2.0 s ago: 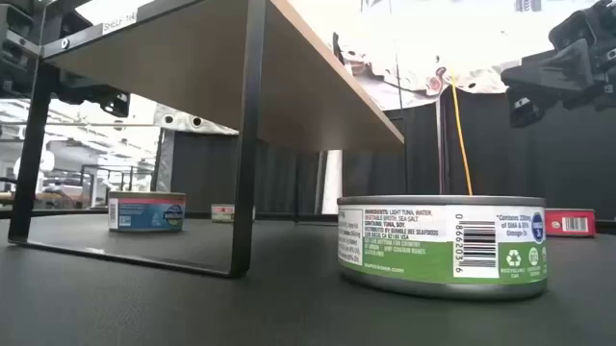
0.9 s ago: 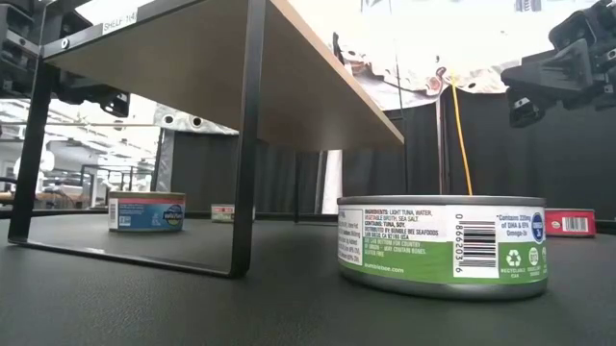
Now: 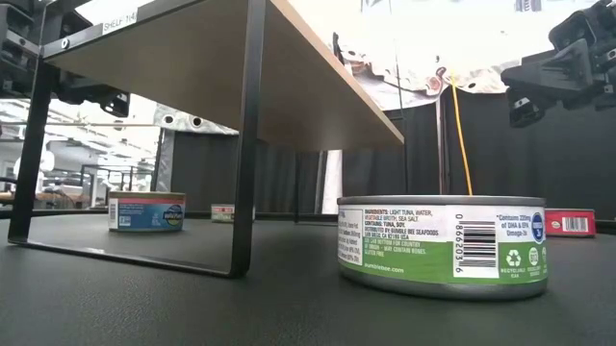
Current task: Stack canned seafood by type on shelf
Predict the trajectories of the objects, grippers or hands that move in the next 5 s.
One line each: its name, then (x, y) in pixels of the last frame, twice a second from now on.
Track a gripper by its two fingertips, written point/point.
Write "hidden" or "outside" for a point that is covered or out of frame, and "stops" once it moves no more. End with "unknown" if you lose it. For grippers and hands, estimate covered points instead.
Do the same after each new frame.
left gripper: (144, 85)/(123, 77) (144, 85)/(123, 77) (144, 85)/(123, 77) (144, 85)/(123, 77) (144, 85)/(123, 77) (144, 85)/(123, 77) (144, 78)/(123, 69) (144, 71)/(123, 62) outside outside outside

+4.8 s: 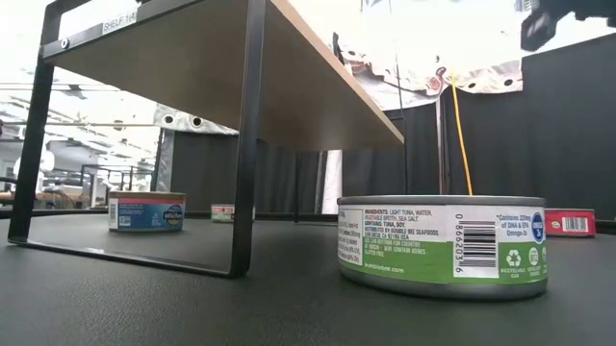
right gripper: outside outside outside (453, 63)/(458, 64) (479, 80)/(482, 81) (556, 108)/(550, 108) (586, 128)/(579, 127) (585, 159)/(579, 158) (563, 174)/(557, 173) (586, 203)/(578, 202) (584, 210)/(577, 209)

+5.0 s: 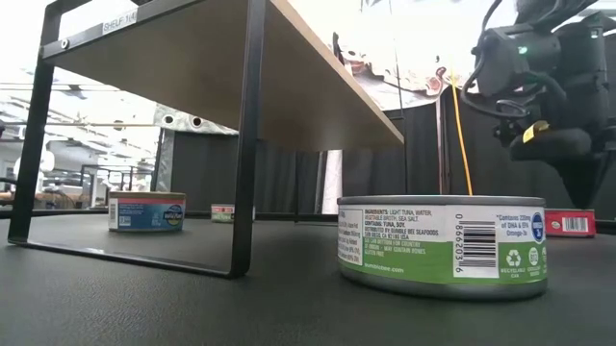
red seafood can: (567, 223) (570, 223) (573, 221) (573, 209) (583, 202) (589, 202) stops
right gripper: (584, 210)/(577, 209) (582, 210)/(575, 209) (584, 210)/(577, 209) (593, 222)/(581, 218) (605, 232)/(593, 225) (598, 193)/(589, 187) (564, 123)/(553, 121) (567, 138)/(558, 137) (580, 172)/(571, 169) (585, 184)/(573, 181) (584, 188)/(574, 185)

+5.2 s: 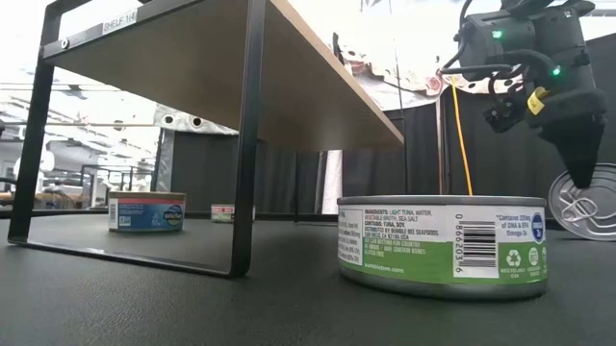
red seafood can: (589, 202) (558, 157) (527, 111) hidden (332, 0) (351, 56) (362, 93) (363, 99) (364, 105) stops
right gripper: (582, 188)/(575, 185) (550, 139)/(550, 140) (517, 89)/(526, 95) outside outside outside (361, 82)/(377, 102) (361, 84)/(378, 109) (362, 86)/(380, 115) (367, 65)/(385, 101) (406, 33)/(413, 63)

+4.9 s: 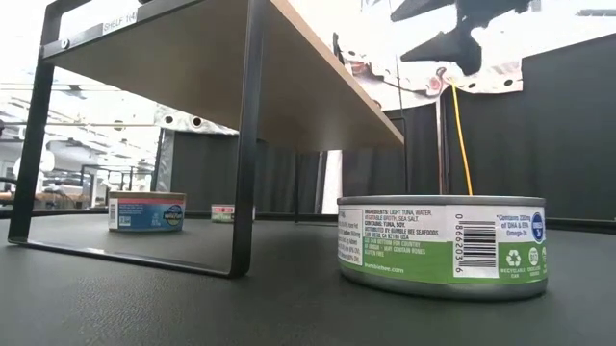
right gripper: (391, 18)/(400, 59) (468, 91)/(461, 79) (465, 88)/(470, 74) (458, 84)/(466, 71) (391, 57)/(387, 41) (356, 93)/(351, 76) (369, 61)/(365, 44) (390, 42)/(390, 22) (425, 42)/(432, 15) (436, 61)/(445, 33) (441, 79)/(450, 52)

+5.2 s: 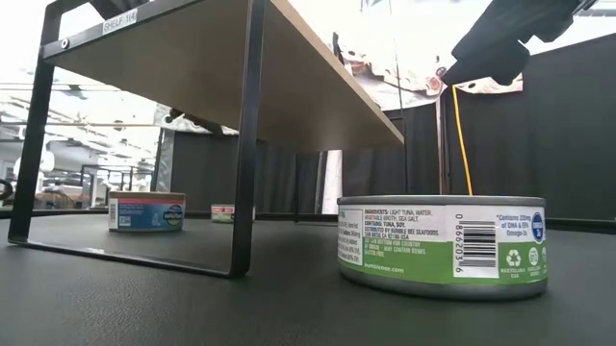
green and pink tuna can: (233, 213) (233, 213) (233, 213) (233, 213) (231, 213) (222, 213) (220, 213) (218, 213) stops
left gripper: (225, 135)/(216, 133) (221, 160)/(211, 157) (219, 191)/(211, 188) (216, 199)/(208, 198) (215, 205)/(208, 204) (208, 204)/(202, 203) (202, 205)/(196, 204) (200, 205)/(194, 205) stops
right gripper: (441, 80)/(451, 53) (444, 66)/(452, 37) (437, 48)/(441, 19) (431, 54)/(435, 26) stops

